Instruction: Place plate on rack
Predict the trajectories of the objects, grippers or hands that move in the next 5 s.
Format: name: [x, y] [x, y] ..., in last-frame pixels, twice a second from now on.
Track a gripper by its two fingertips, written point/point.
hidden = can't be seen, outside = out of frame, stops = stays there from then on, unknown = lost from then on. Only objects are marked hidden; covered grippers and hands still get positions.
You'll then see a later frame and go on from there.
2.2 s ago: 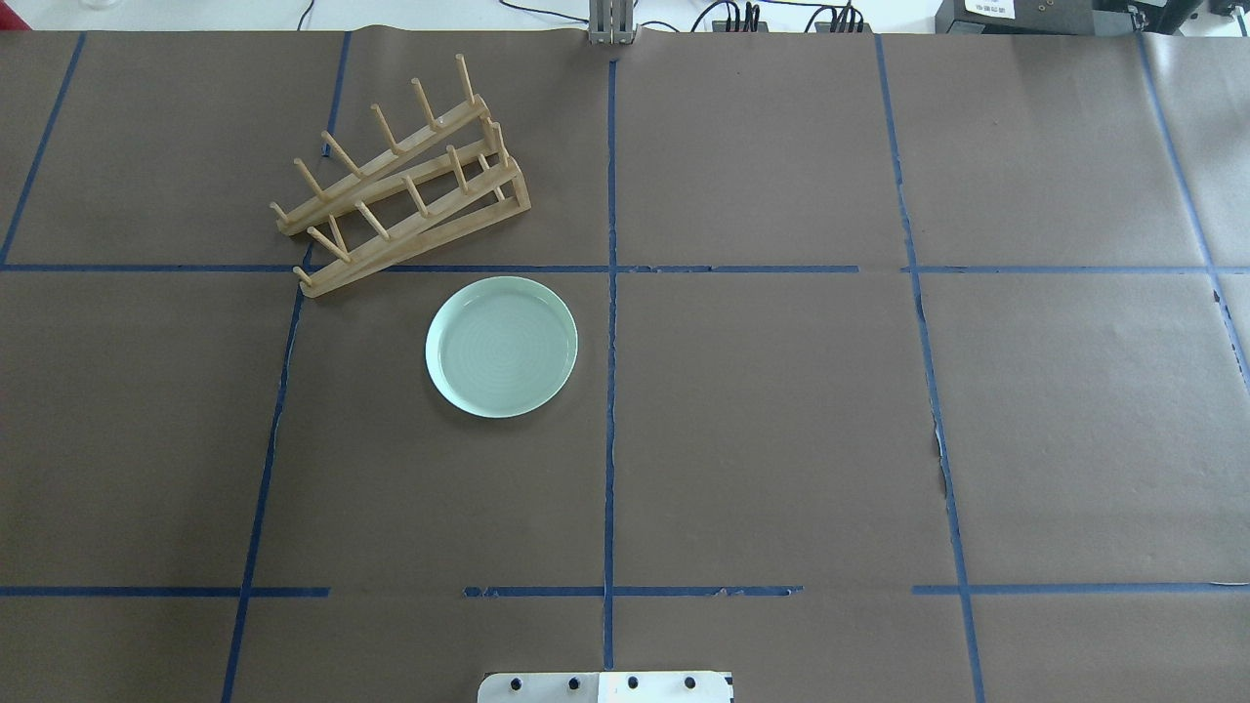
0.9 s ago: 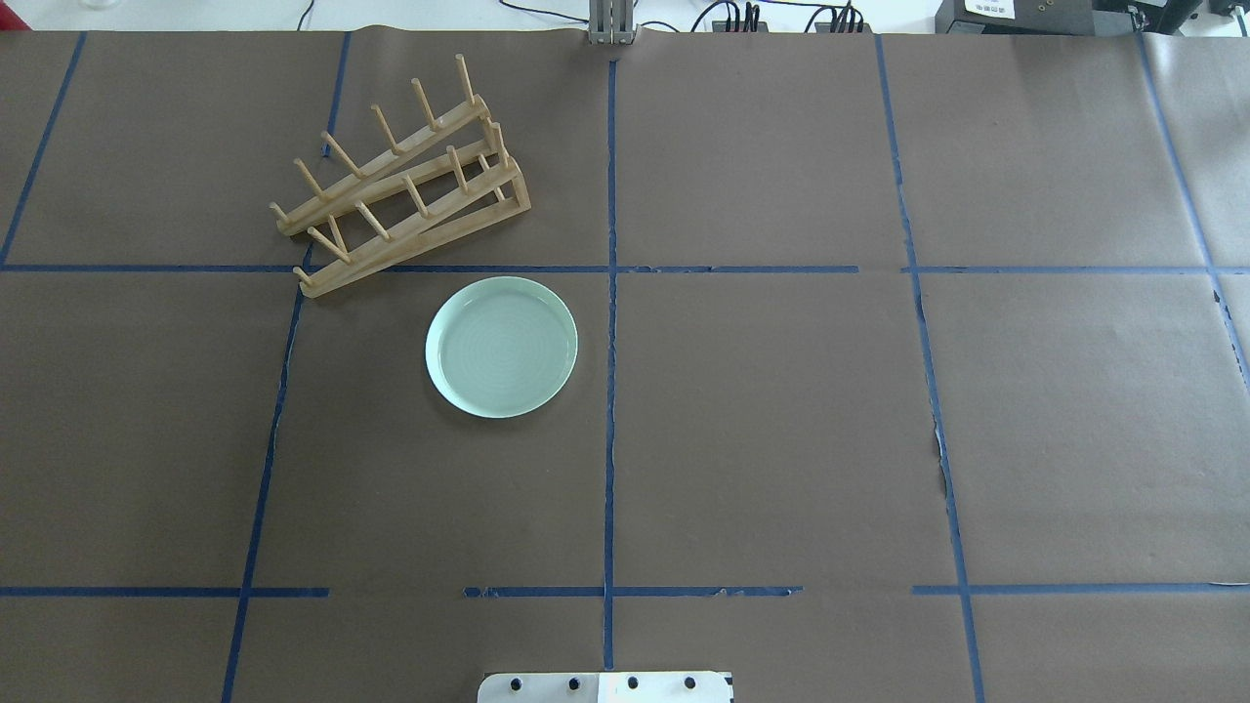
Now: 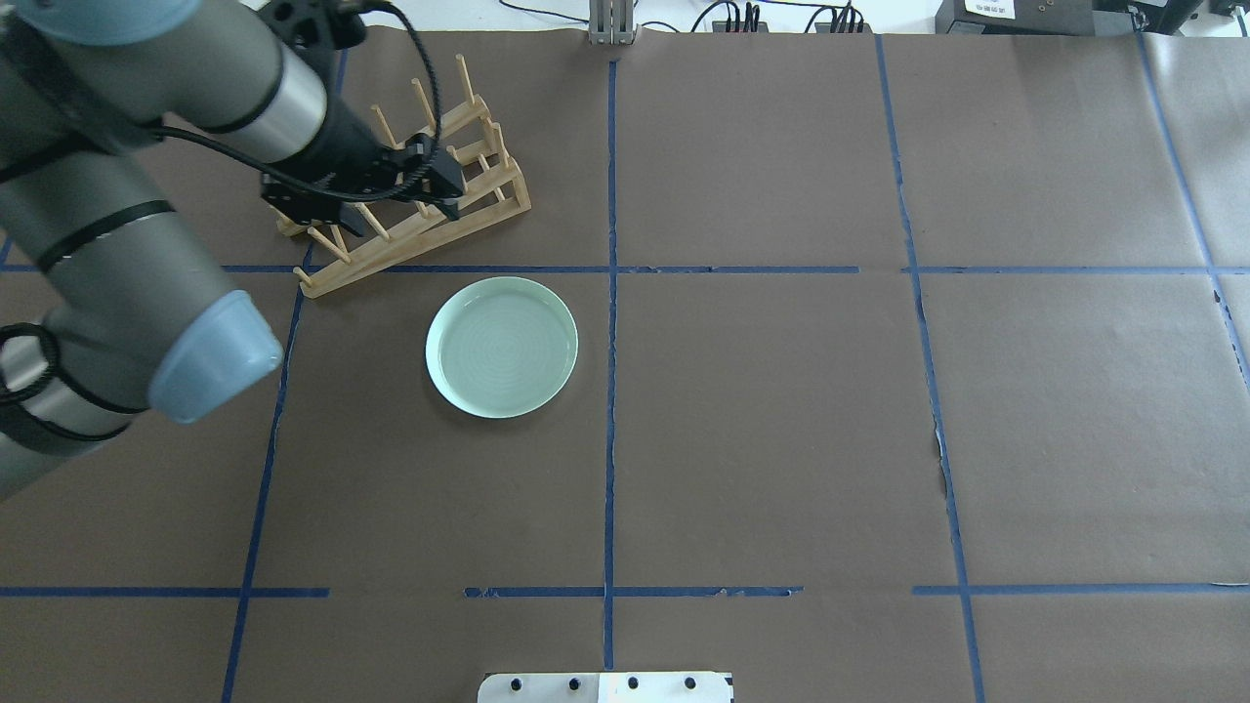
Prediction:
pale green plate: [502, 346] [502, 346] [502, 346] [502, 346] [502, 346] [502, 346] [503, 343] [515, 322] [551, 231] [567, 101] [495, 25]
black robot gripper: [352, 238]/[387, 232] [525, 280]/[560, 272] [558, 316]/[591, 308] [557, 334]/[588, 326] [558, 340]/[587, 332] [563, 340]/[581, 335] [566, 334]/[576, 330] [577, 304]/[587, 300] [603, 268]/[613, 264] outside outside

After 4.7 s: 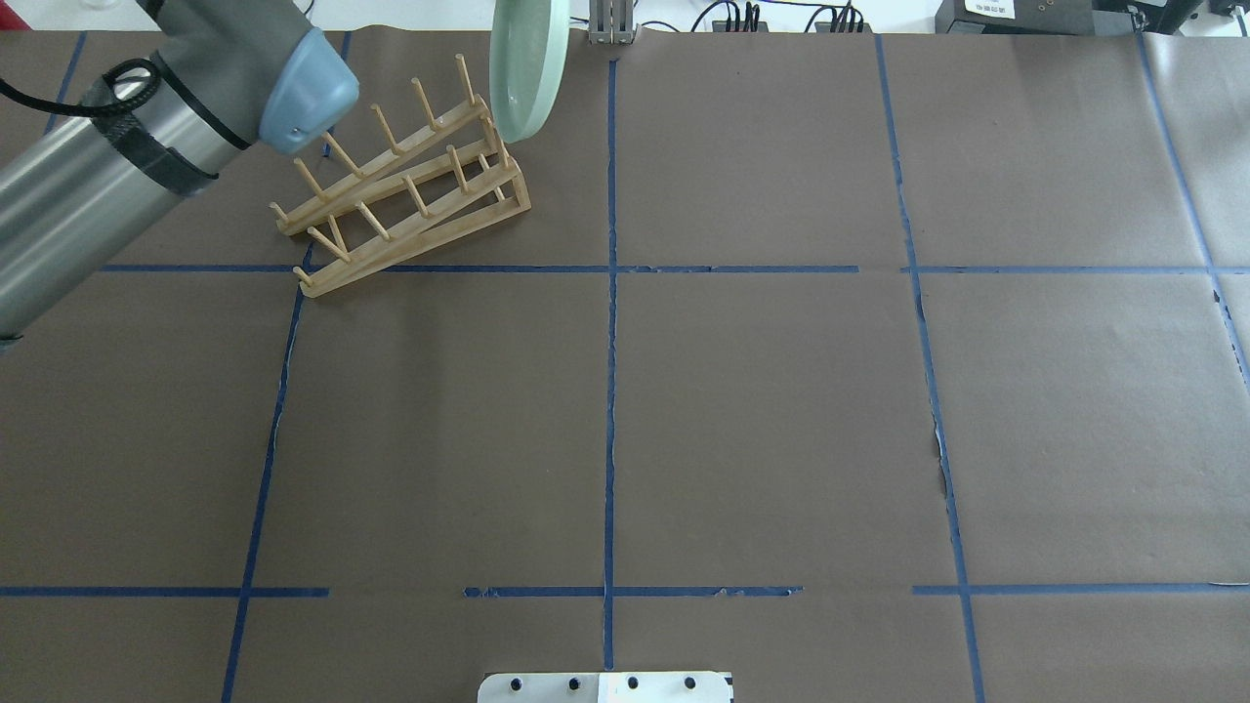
pale green plate: [529, 45] [464, 7] [436, 4] [445, 20] [438, 47] [449, 88] [465, 103] stops
black robot gripper: outside outside outside outside [412, 0]/[408, 0] [428, 33]/[438, 20] [428, 62]/[441, 23] [297, 89]/[343, 57] [221, 105]/[285, 76] outside outside

